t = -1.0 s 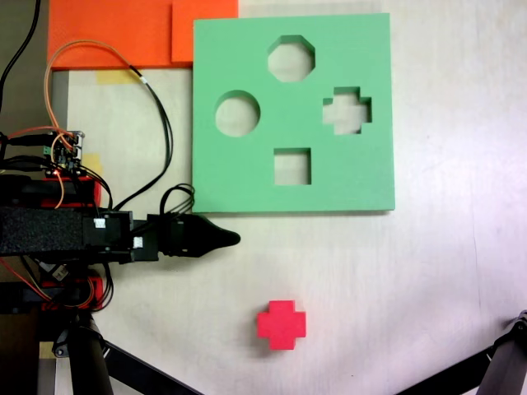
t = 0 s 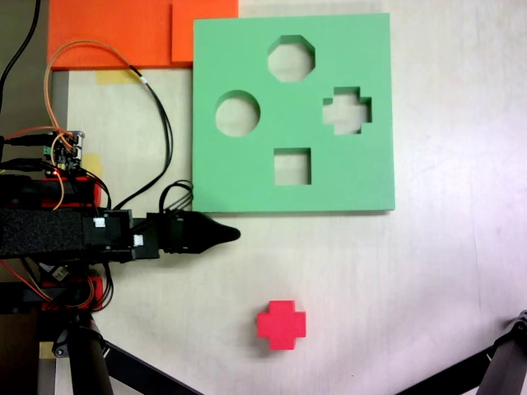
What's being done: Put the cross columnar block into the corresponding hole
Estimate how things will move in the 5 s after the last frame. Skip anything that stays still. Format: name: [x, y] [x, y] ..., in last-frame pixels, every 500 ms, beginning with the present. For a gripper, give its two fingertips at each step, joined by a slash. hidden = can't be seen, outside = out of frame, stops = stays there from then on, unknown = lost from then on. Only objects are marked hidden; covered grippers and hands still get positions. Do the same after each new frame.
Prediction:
red cross-shaped block: [282, 325] [282, 325] [282, 325] [282, 325] [282, 325] [282, 325] [286, 326] [272, 289] [297, 207] [335, 130] [342, 111]
black robot gripper: [240, 234]/[238, 235] [237, 256]/[236, 252] [234, 278]/[233, 270] [253, 327]/[256, 284] [273, 376]/[278, 298] [278, 379]/[284, 302] [282, 346]/[285, 304] [267, 306]/[268, 264] [290, 225]/[291, 182] [327, 151]/[327, 108] [333, 133]/[331, 92]

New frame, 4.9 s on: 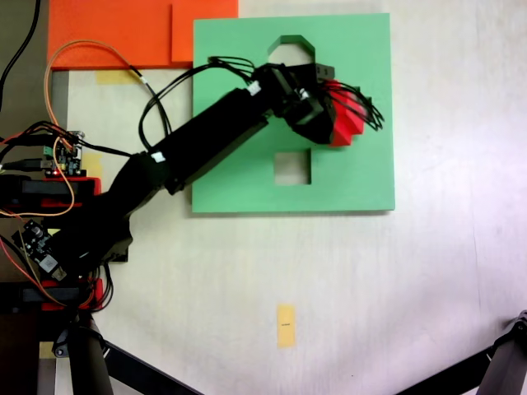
red cross-shaped block: [340, 114] [348, 101] [345, 101] [342, 100] [342, 101] [344, 102] [346, 103] [348, 104] stops
black robot gripper: [331, 136]/[329, 94] [339, 123]/[337, 82] [335, 124]/[335, 83] [331, 124]/[334, 83] [335, 124]/[333, 82] [343, 123]/[334, 81] [346, 124]/[337, 83] [344, 138]/[340, 85] [329, 159]/[322, 76] [294, 204]/[282, 156] [270, 248]/[262, 246]

